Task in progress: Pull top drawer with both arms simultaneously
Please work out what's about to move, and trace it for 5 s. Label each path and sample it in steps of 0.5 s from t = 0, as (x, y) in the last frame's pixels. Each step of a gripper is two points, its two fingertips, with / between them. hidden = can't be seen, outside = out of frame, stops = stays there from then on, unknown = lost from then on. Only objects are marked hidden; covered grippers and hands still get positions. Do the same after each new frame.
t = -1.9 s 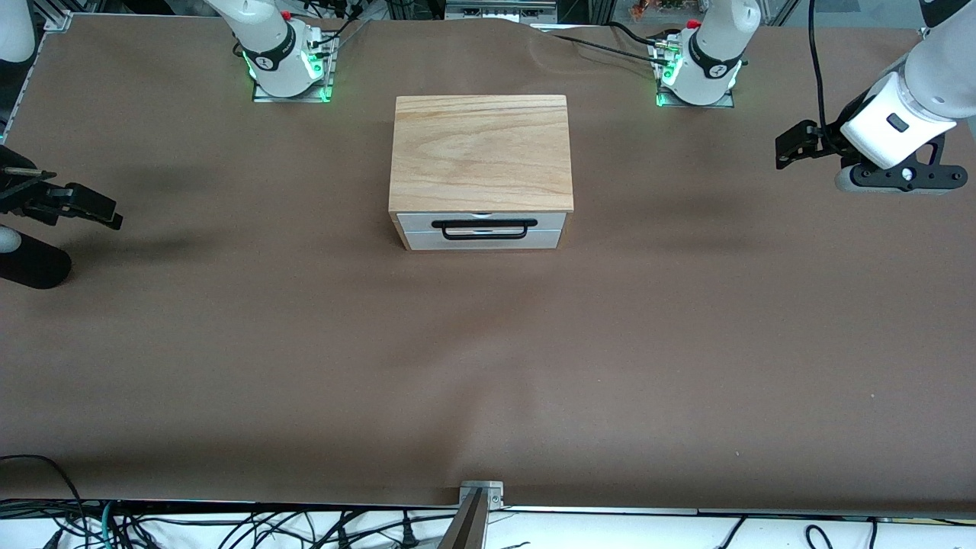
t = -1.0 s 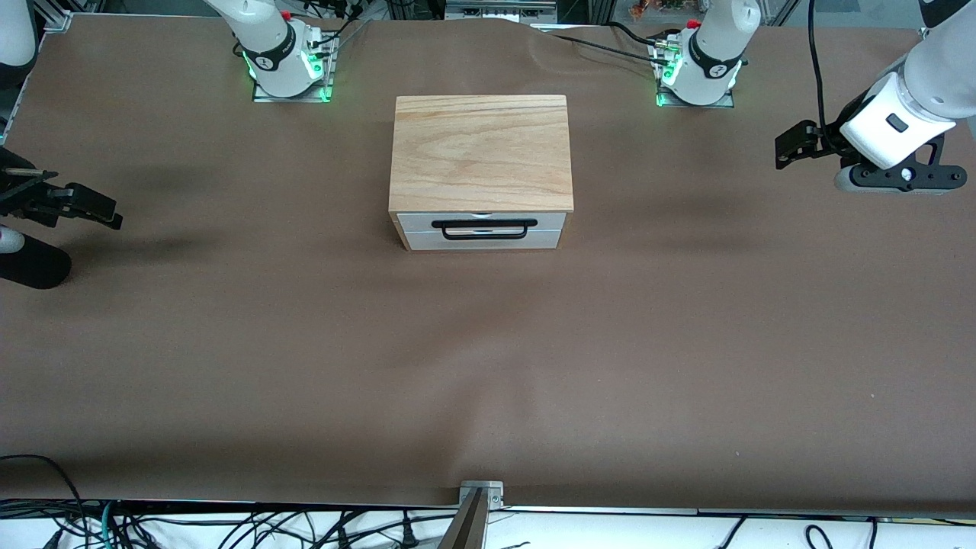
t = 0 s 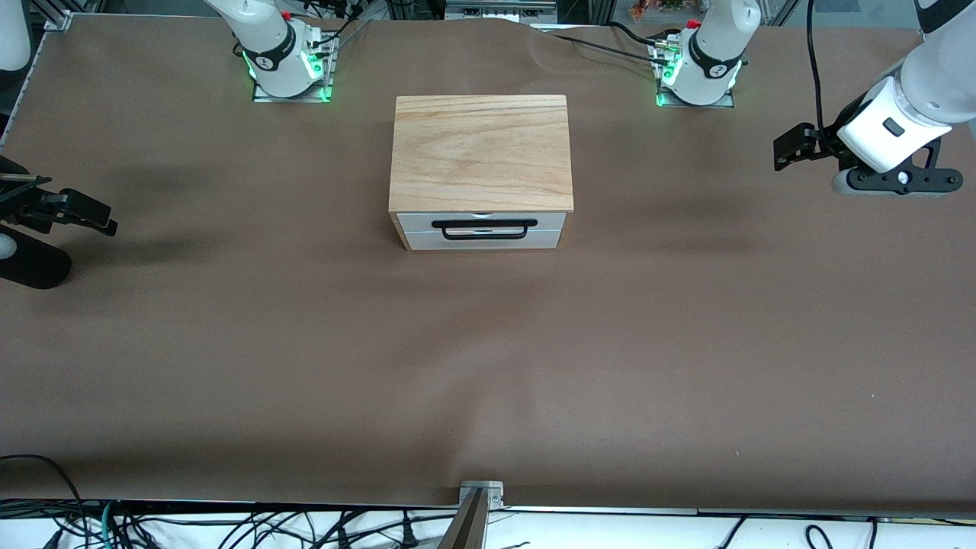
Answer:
robot's left gripper: (777, 164)/(837, 166) (777, 164)/(837, 166) (770, 187)/(828, 189) (741, 239)/(793, 241) (700, 247)/(744, 249) (636, 233)/(670, 239) (591, 226)/(611, 240) (560, 220)/(566, 238) (549, 229)/(550, 245) (525, 226)/(525, 238) (519, 223)/(519, 233)
robot's right gripper: (52, 228)/(112, 230) (52, 228)/(111, 230) (69, 230)/(126, 232) (173, 252)/(209, 251) (268, 284)/(282, 274) (326, 297)/(326, 283) (390, 288)/(385, 272) (444, 271)/(441, 252) (460, 251)/(459, 230) stops

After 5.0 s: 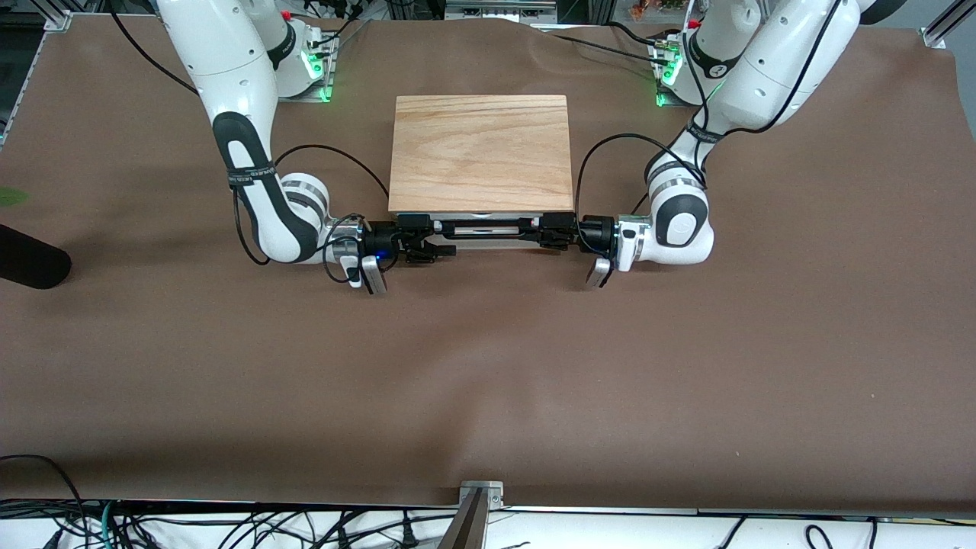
white-front wooden drawer with black handle: (482, 223) (482, 223) (482, 223) (482, 223) (482, 223) (482, 224) (482, 228) (482, 233) (483, 240) (483, 247) (483, 252)
robot's left gripper: (519, 224)/(519, 234) (517, 223)/(517, 231) (516, 224)/(516, 230) (516, 224)/(516, 230) (516, 224)/(516, 230) (514, 230)/(514, 234) (515, 236)/(516, 239) (516, 250)/(516, 253) (516, 266)/(516, 268) (517, 281)/(517, 283) (518, 292)/(518, 293)
robot's right gripper: (458, 248)/(457, 228) (449, 247)/(447, 227) (454, 244)/(452, 228) (457, 241)/(455, 229) (457, 238)/(457, 232) (457, 239)/(456, 234) (458, 246)/(457, 241) (458, 260)/(457, 255) (456, 275)/(456, 271) (457, 290)/(456, 286) (457, 302)/(457, 298)

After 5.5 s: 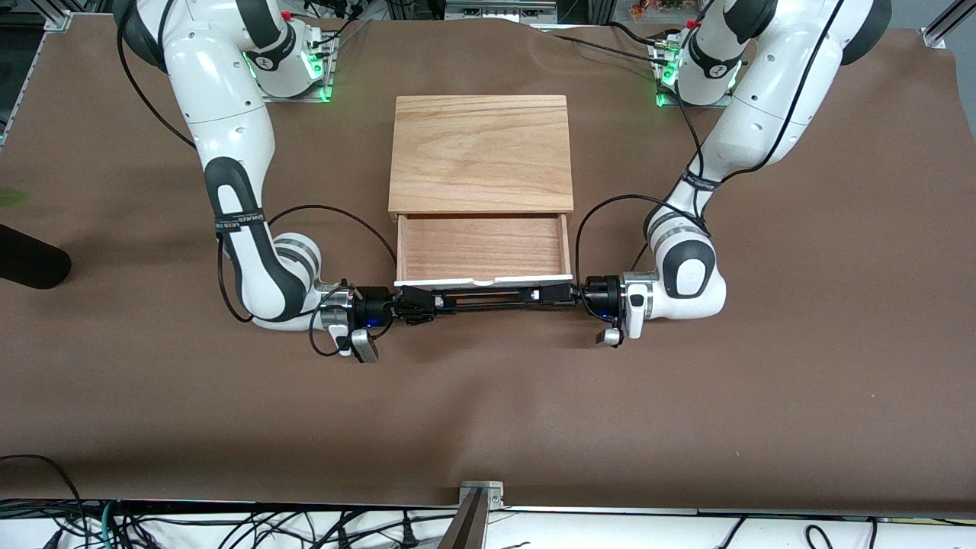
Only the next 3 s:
robot's left gripper: (519, 296)/(520, 298) (532, 300)/(533, 302) (551, 298)/(553, 301) (596, 294)/(611, 305) (652, 246)/(685, 266) (728, 166)/(777, 188) (807, 161)/(872, 177)
robot's right gripper: (458, 307)/(458, 304) (422, 333)/(419, 318) (396, 337)/(397, 320) (319, 330)/(335, 315) (236, 315)/(273, 304) (170, 281)/(224, 276) (92, 247)/(155, 246)

